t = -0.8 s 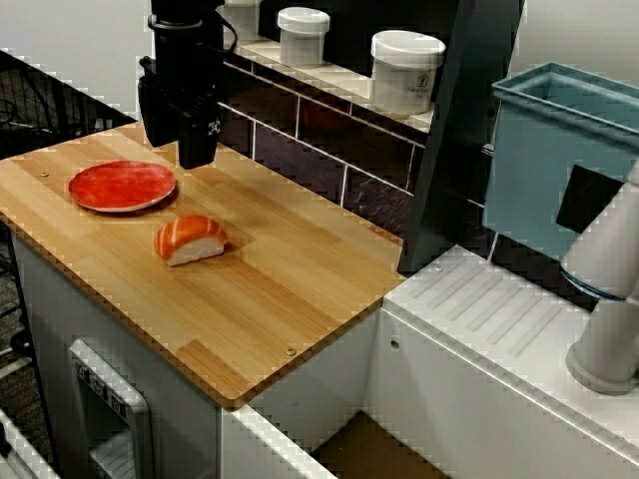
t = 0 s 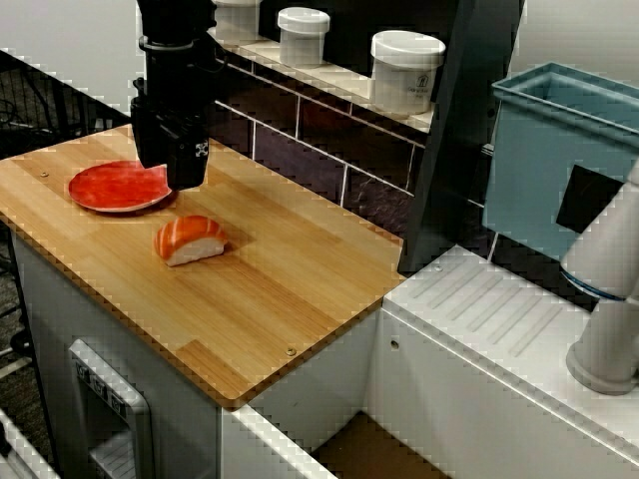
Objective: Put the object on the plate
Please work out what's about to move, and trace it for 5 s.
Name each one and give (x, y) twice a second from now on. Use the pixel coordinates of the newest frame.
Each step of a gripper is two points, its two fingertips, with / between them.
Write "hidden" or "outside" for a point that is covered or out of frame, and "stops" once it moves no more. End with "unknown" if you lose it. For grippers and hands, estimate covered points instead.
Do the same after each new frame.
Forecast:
salmon sushi piece: (191, 241) (191, 241) (191, 241) (191, 241) (191, 241) (190, 241) (189, 241) (187, 240) (187, 212) (177, 155) (160, 130)
black robot gripper: (153, 164)/(186, 187) (156, 185)/(188, 208) (164, 205)/(194, 229) (168, 214)/(198, 239) (168, 220)/(197, 246) (166, 229)/(194, 255) (164, 234)/(191, 260) (164, 234)/(188, 258) (164, 207)/(189, 228) (154, 151)/(179, 170) (138, 125)/(163, 144)

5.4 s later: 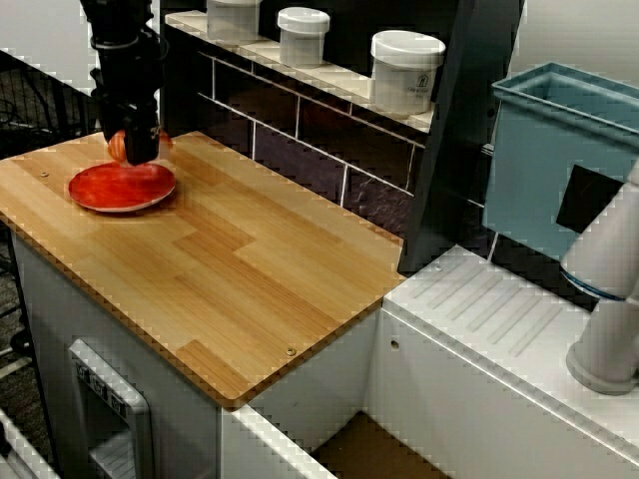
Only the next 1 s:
salmon sushi piece: (140, 149) (133, 167) (127, 175)
black robot gripper: (118, 141)/(143, 161) (112, 160)/(135, 180) (107, 164)/(135, 186)

